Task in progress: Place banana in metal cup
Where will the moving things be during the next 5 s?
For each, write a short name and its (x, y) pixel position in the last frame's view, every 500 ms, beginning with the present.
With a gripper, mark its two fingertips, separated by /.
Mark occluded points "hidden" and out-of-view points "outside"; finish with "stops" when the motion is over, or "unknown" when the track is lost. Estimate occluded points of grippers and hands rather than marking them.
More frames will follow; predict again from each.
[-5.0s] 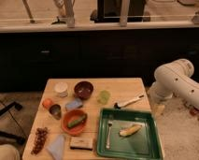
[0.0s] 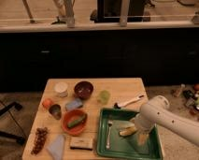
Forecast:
yellow banana: (130, 130) (130, 130) (130, 130) (130, 130) (131, 134) (131, 136) (130, 137) (128, 136) (126, 136) stops
robot's right gripper: (139, 145)/(130, 122) (138, 146)/(129, 123) (137, 146)/(128, 124) (136, 146)/(127, 126) (134, 143)/(129, 130) (132, 138)/(131, 135) (132, 140)/(129, 134) (131, 142)/(127, 131) (131, 144)/(124, 128) (125, 136)/(122, 129) (120, 129)/(118, 127)

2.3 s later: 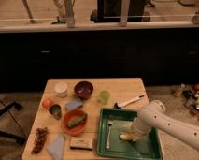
yellow banana: (132, 136) (130, 137) (129, 137) (127, 136) stops
robot's right gripper: (133, 142)/(130, 133) (132, 138)/(130, 135) (132, 141)/(127, 131) (131, 144)/(124, 128) (127, 139)/(123, 130) (123, 134)/(120, 129) (118, 127)/(117, 124) (123, 135)/(118, 121) (127, 145)/(121, 120) (123, 149)/(118, 124) (125, 150)/(119, 126)

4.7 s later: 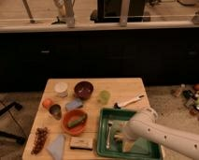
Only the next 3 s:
yellow banana: (126, 137) (126, 137) (126, 137) (126, 136) (125, 134) (124, 131) (124, 129)
robot's right gripper: (123, 150)/(118, 125) (126, 150)/(120, 126) (128, 150)/(122, 126) (126, 144)/(122, 132) (124, 138)/(123, 137) (123, 135)/(122, 134) (123, 129)/(122, 128)

